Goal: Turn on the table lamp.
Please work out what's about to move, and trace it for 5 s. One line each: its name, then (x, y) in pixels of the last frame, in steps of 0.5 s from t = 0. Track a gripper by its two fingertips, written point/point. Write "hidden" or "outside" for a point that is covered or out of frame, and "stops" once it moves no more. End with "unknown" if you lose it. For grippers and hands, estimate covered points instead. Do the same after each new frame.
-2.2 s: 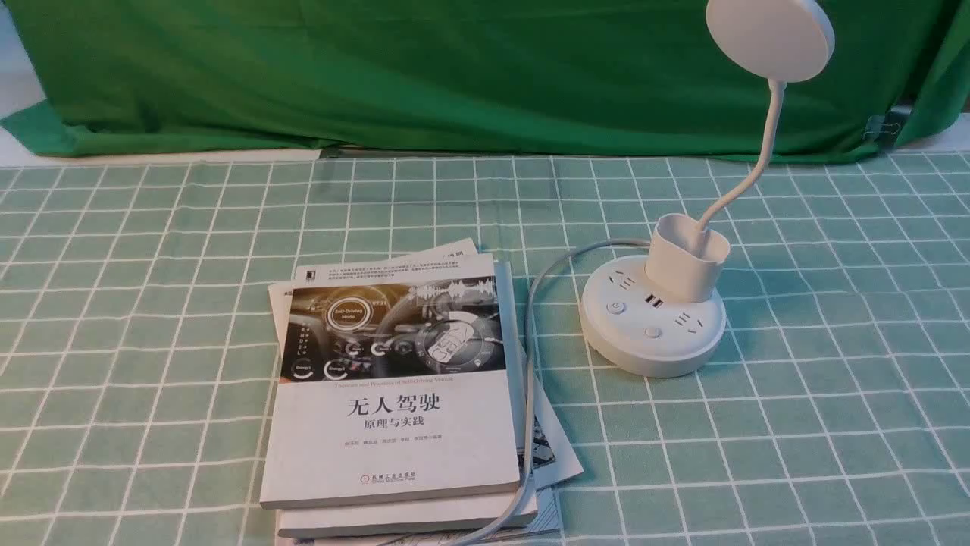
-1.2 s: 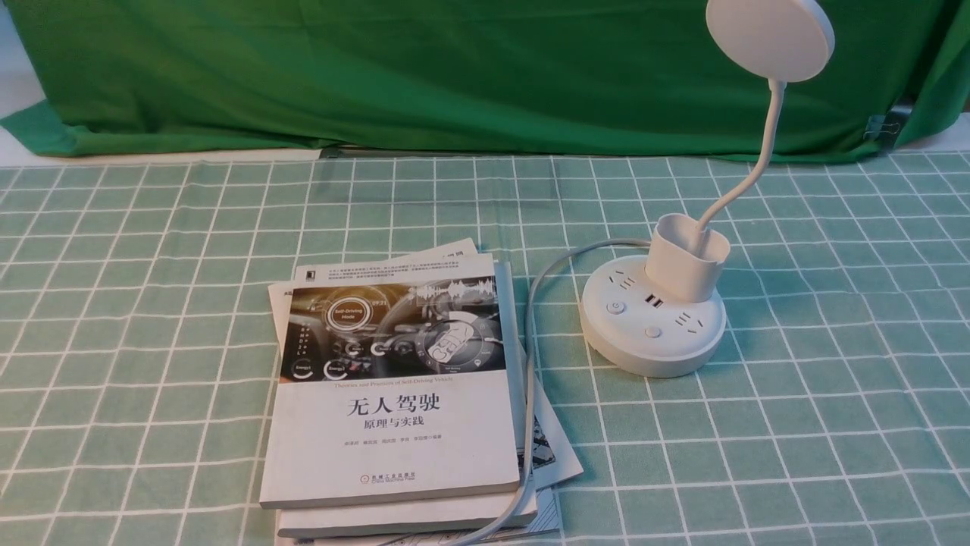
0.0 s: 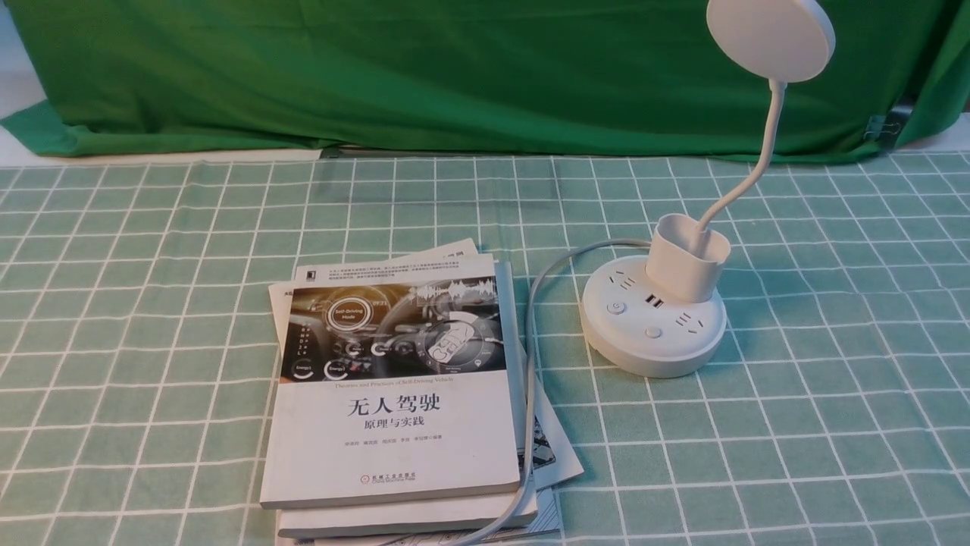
robot's right gripper: outside (944, 340)/(948, 339) (713, 310)/(717, 308) (687, 331)/(691, 330) (662, 312)/(666, 310) (653, 323)/(657, 322) (651, 310)/(655, 309) (651, 316)/(655, 315) (649, 318)/(653, 317) stops

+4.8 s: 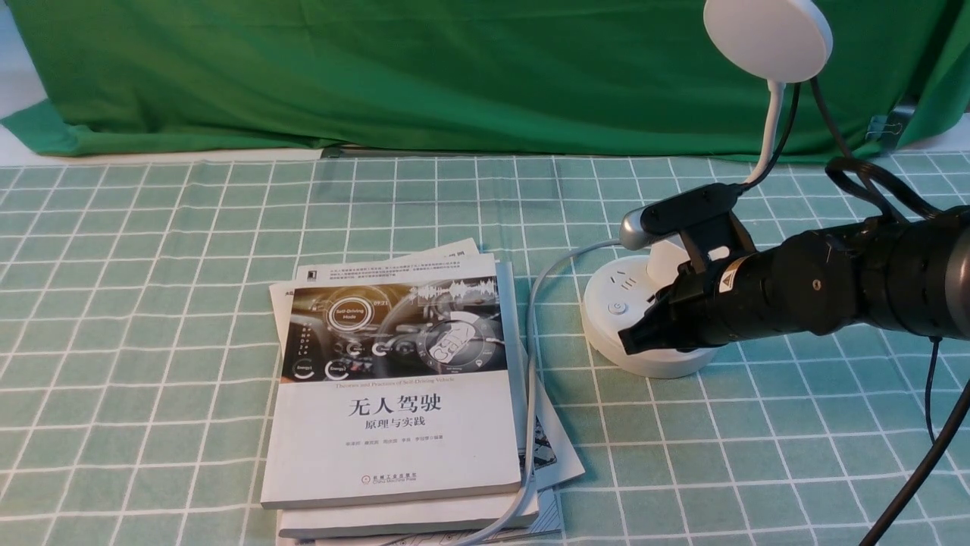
robot's right gripper: (653, 322)/(656, 321) (654, 333)/(658, 331) (653, 327)/(657, 326) (742, 297)/(746, 295) (921, 324)/(933, 320) (920, 373)/(943, 366) outside outside outside stops

